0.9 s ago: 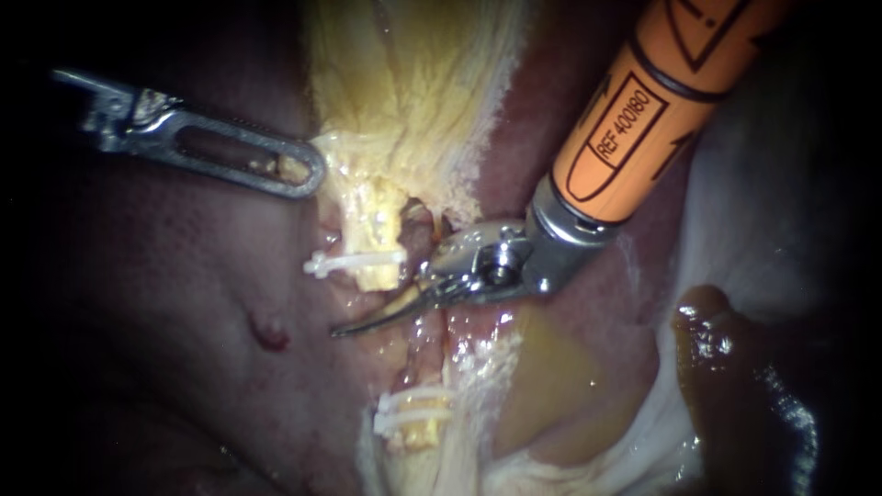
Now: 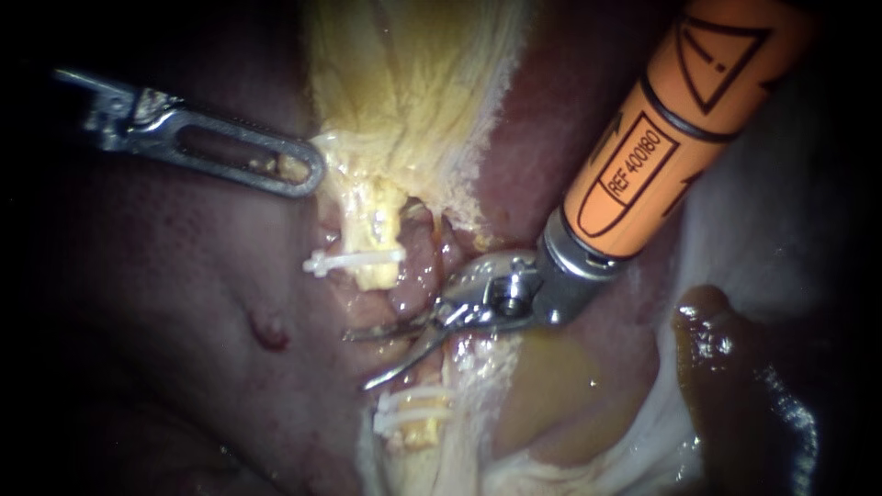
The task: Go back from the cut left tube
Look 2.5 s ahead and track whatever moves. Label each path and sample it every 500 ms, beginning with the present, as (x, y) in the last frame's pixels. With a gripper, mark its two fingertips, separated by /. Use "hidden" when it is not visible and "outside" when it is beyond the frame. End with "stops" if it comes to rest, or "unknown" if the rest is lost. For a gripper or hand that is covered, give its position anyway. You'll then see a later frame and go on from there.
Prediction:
yellow gallbladder with clipped duct: (404, 110) (404, 110) (404, 110) (407, 111) (423, 115) (429, 118)
left gripper: (322, 172)/(318, 178) (322, 172)/(318, 178) (322, 172)/(318, 178) (331, 175)/(327, 180) (370, 187)/(366, 192) (390, 190)/(386, 196)
right gripper: (343, 336)/(364, 387) (411, 307)/(428, 369) (479, 277)/(493, 351) (534, 254)/(545, 336) stops

